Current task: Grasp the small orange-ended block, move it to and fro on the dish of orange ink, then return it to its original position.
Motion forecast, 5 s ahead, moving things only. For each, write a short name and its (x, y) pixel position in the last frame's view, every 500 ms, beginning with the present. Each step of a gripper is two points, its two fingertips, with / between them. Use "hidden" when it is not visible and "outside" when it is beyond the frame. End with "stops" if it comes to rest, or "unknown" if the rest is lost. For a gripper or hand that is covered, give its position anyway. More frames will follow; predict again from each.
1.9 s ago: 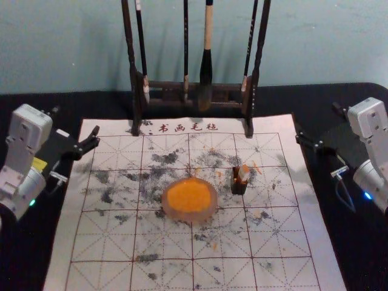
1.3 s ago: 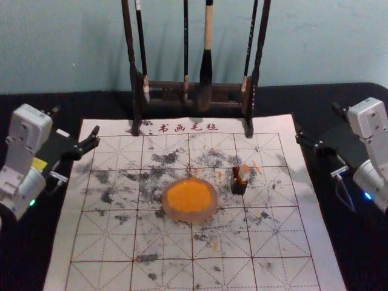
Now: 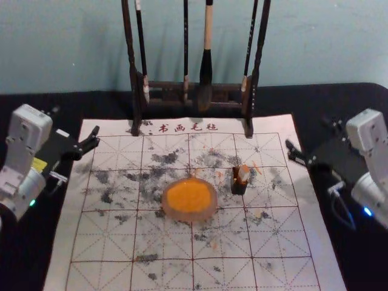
small orange ink block: (242, 177) (242, 177) (242, 177) (242, 177) (242, 177) (242, 177) (243, 178) (242, 169) (239, 136) (205, 149) (193, 170)
robot's right gripper: (288, 142)/(322, 120) (261, 195)/(290, 169) (233, 185)/(263, 164) (223, 172)/(254, 153) (223, 172)/(253, 153) (229, 167)/(247, 156) (237, 164)/(242, 161) (237, 154)/(241, 151) (231, 122)/(234, 118) (192, 139)/(194, 135) (182, 161)/(184, 157)

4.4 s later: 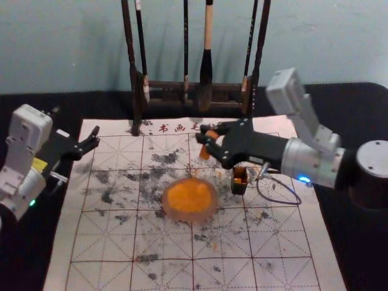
small orange ink block: (208, 145) (194, 167) (191, 178) (194, 178) (197, 177) (199, 179) (196, 187) (191, 192) (185, 188) (187, 180) (195, 173)
robot's right gripper: (198, 133)/(200, 129) (183, 158)/(185, 153) (179, 168)/(181, 163) (177, 165)/(179, 161) (182, 161)/(184, 157) (189, 168)/(191, 164) (188, 177)/(190, 172) (178, 182)/(180, 177) (172, 176)/(174, 172) (174, 168)/(176, 164) (184, 160)/(187, 156)

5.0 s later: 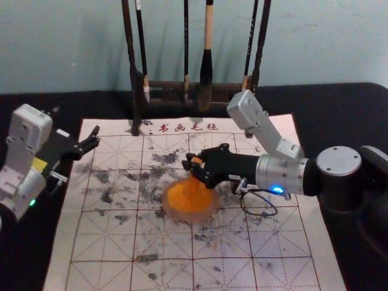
small orange ink block: (195, 173) (202, 177) (202, 184) (194, 189) (187, 189) (183, 183) (190, 176) (199, 175) (200, 181) (195, 190) (187, 193)
robot's right gripper: (184, 160)/(187, 156) (191, 165)/(193, 161) (192, 173)/(194, 169) (184, 179)/(187, 175) (174, 179)/(177, 175) (170, 171)/(173, 167) (179, 163)/(182, 159) (190, 162)/(193, 159) (195, 169)/(197, 165) (189, 178)/(191, 174) (176, 180)/(178, 176)

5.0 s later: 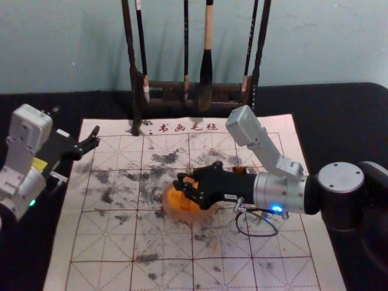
small orange ink block: (187, 193) (182, 186) (188, 178) (192, 176) (194, 172) (207, 149) (238, 143) (250, 160) (247, 164) (244, 169) (242, 174)
robot's right gripper: (176, 180)/(178, 176) (171, 172)/(173, 168) (177, 164)/(180, 160) (182, 163)/(185, 159) (183, 161)/(186, 157) (197, 135)/(200, 132) (230, 128)/(233, 125) (242, 145)/(245, 142) (237, 151)/(241, 148) (235, 155)/(239, 152) (233, 161)/(236, 158)

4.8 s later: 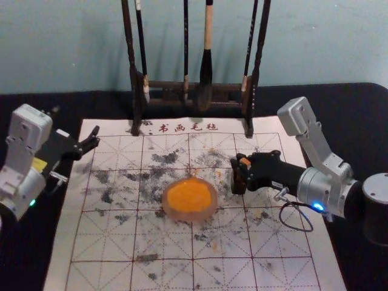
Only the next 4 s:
robot's right gripper: (234, 159)/(237, 156) (232, 163)/(235, 159) (230, 164)/(237, 157) (223, 169)/(242, 152) (221, 155)/(248, 133) (258, 116)/(293, 100) (256, 152)/(289, 136) stops

